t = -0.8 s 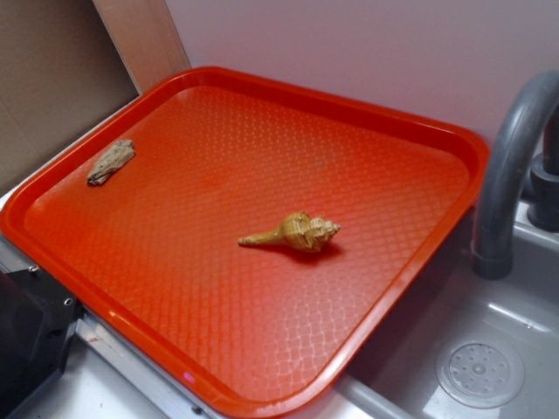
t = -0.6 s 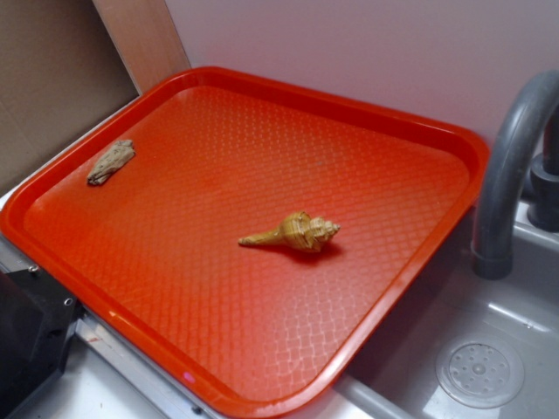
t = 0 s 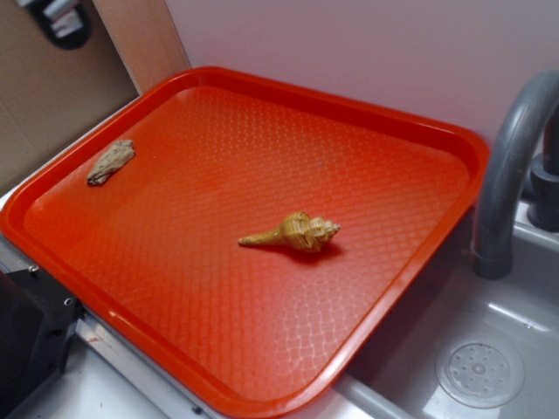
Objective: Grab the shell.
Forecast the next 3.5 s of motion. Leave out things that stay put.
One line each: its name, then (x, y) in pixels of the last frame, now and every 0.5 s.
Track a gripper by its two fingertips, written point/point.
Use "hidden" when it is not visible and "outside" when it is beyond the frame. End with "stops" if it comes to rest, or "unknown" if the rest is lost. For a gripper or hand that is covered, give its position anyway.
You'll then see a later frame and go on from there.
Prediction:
tan spiral seashell: (296, 233) (296, 233) (296, 233) (296, 233) (293, 228) (269, 227) (218, 125) (116, 26)
robot's right gripper: outside/(89, 16) (181, 51)/(187, 115) (255, 133)/(267, 198) (307, 196)/(314, 246) (340, 224)/(341, 272) (326, 223)/(323, 260) (263, 108)/(273, 137) outside

